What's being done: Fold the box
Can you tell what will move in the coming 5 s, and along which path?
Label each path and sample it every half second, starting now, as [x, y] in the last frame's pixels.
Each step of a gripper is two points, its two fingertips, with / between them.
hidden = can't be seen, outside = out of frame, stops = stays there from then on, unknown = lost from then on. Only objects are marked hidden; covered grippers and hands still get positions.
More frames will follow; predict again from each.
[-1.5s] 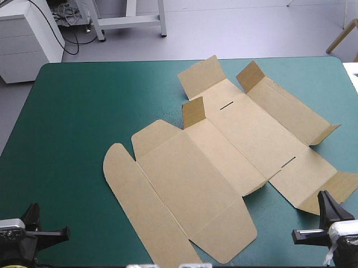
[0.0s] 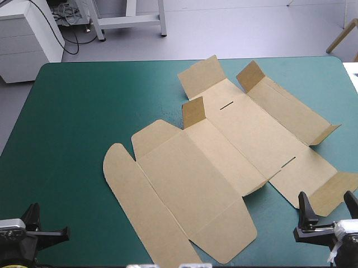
brown cardboard box: [222, 162] [222, 162] [222, 162] [222, 162] [222, 162] [216, 161] [206, 159] [201, 164] [196, 170] [191, 175] [178, 170]
right gripper: [302, 192]/[348, 192] [288, 181]/[321, 192] [273, 171]/[295, 192] [262, 165]/[276, 192] [256, 168]/[270, 191] [255, 167]/[265, 182] [259, 163]/[261, 167] [240, 151]/[242, 154] [220, 138]/[222, 142] [201, 126]/[202, 129] [182, 124]/[183, 128]

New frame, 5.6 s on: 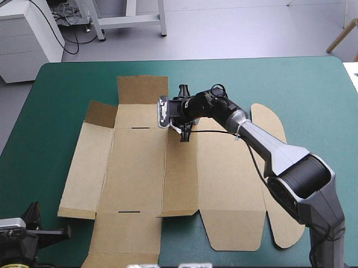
brown cardboard box: [177, 170] [177, 170] [177, 170] [177, 170] [177, 170] [177, 170] [177, 170] [178, 170] [181, 171] [185, 171] [183, 171]
left gripper: [34, 203]/[37, 202] [32, 203]/[39, 202] [13, 205]/[57, 198] [7, 170]/[51, 164] [60, 156]/[76, 157] [63, 171]/[75, 169] [66, 180]/[81, 173] [78, 176]/[83, 176] [86, 172]/[90, 171] [96, 166]/[100, 165] [84, 159]/[110, 155]
right gripper: [180, 114]/[181, 126] [191, 100]/[182, 118] [223, 115]/[249, 111] [275, 162]/[311, 157] [289, 183]/[328, 179] [290, 182]/[329, 179] [289, 181]/[328, 178] [289, 181]/[328, 178] [288, 183]/[327, 179] stops

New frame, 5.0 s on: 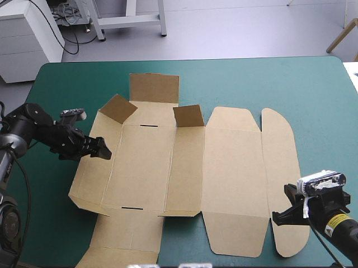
brown cardboard box: [183, 171] [182, 171] [182, 171] [182, 171] [182, 171] [185, 171] [193, 171] [183, 167] [181, 176] [197, 173] [186, 171]
left gripper: [84, 160]/[111, 156] [87, 121]/[101, 116] [65, 134]/[77, 130] [59, 159]/[81, 156] [71, 164]/[96, 158] [96, 169]/[116, 165] [111, 167]/[115, 165] [102, 155]/[105, 154] [118, 133]/[121, 135] [144, 122]/[146, 125] [152, 109]/[153, 113]
right gripper: [286, 185]/[324, 181] [286, 185]/[324, 181] [286, 184]/[324, 181] [285, 181]/[324, 179] [284, 181]/[323, 178] [284, 180]/[323, 178] [284, 180]/[323, 178] [281, 181]/[320, 178] [278, 183]/[318, 179] stops

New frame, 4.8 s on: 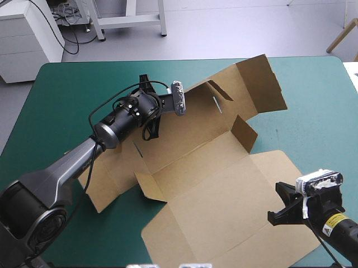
brown cardboard box: [196, 169] [174, 175] [181, 184] [185, 184] [189, 184] [192, 183] [194, 183] [193, 183] [193, 183] [189, 184] [186, 185]
left gripper: [151, 113]/[153, 117] [154, 104]/[154, 108] [164, 114]/[164, 118] [166, 117]/[166, 121] [169, 120]/[169, 124] [173, 120]/[173, 124] stops
right gripper: [278, 183]/[318, 179] [278, 183]/[318, 179] [278, 183]/[318, 179] [278, 183]/[318, 180] [278, 183]/[317, 179] [270, 179]/[312, 175] [273, 150]/[312, 147] [267, 114]/[284, 112] [272, 108]/[277, 107] [273, 132]/[277, 130] [269, 153]/[272, 151]

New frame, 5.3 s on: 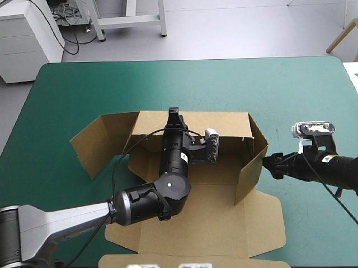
brown cardboard box: [185, 185] [183, 185] [183, 184] [183, 183] [181, 186] [182, 186] [184, 185] [188, 183] [192, 182] stops
left gripper: [174, 119]/[174, 123] [174, 119]/[174, 123] [174, 119]/[174, 123] [174, 119]/[174, 123] [173, 119]/[173, 123] [178, 117]/[178, 132] [179, 112]/[179, 135] [159, 96]/[166, 118] [140, 80]/[152, 100] [88, 71]/[102, 82] [59, 106]/[68, 110]
right gripper: [263, 162]/[265, 160] [245, 161]/[249, 159] [234, 159]/[251, 154] [224, 155]/[256, 148] [235, 150]/[248, 148] [236, 145]/[243, 143] [235, 140]/[241, 139] [236, 137]/[242, 136] [237, 135]/[242, 134] stops

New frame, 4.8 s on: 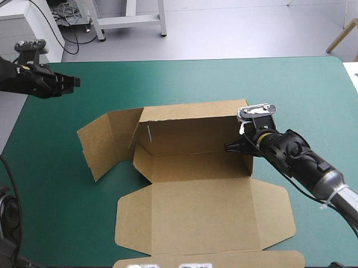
brown cardboard box: [193, 181] [193, 184] [187, 185] [190, 186] [196, 185] [202, 185] [206, 184] [205, 182] [205, 182] [207, 180] [212, 173]
left gripper: [60, 80]/[74, 89] [57, 131]/[61, 130] [57, 128]/[60, 127] [57, 129]/[61, 128] stops
right gripper: [237, 134]/[243, 133] [240, 136]/[245, 135] [246, 142]/[251, 142] [247, 144]/[252, 143] [249, 143]/[256, 143] [245, 135]/[259, 134] [242, 123]/[258, 121] [245, 109]/[251, 108] [243, 123]/[253, 122] [239, 129]/[258, 125] [248, 115]/[258, 113]

